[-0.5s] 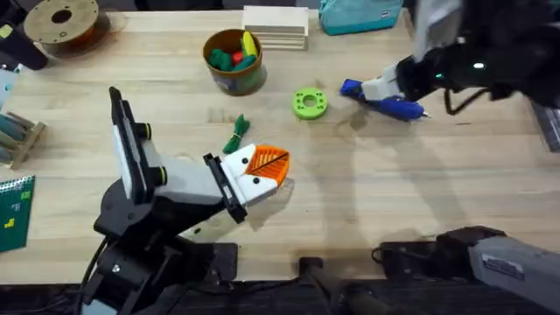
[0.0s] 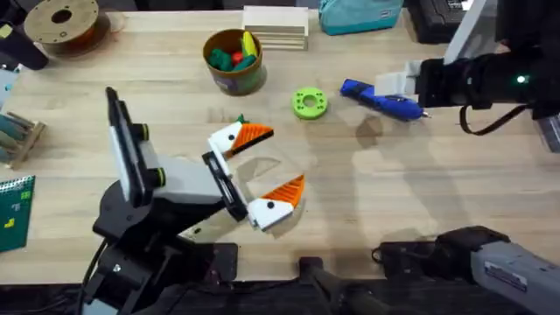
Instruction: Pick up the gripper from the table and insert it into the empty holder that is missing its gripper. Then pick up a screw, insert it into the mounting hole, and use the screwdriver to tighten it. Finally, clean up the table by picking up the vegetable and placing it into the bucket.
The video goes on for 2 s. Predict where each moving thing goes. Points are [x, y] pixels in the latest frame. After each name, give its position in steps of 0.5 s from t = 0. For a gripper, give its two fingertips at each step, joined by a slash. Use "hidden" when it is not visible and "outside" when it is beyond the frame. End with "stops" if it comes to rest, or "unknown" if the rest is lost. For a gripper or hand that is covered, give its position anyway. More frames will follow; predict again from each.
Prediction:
green toy vegetable bundle: [236, 135] [236, 135] [236, 135] [235, 125] [232, 74]
left gripper: [273, 132]/[304, 175] [231, 110]/[275, 135] [222, 114]/[260, 135] [221, 121]/[256, 133] [226, 72]/[241, 77]
right gripper: [374, 86]/[374, 89] [373, 85]/[373, 89] [373, 86]/[373, 89] [391, 81]/[391, 85] [393, 81]/[393, 84]

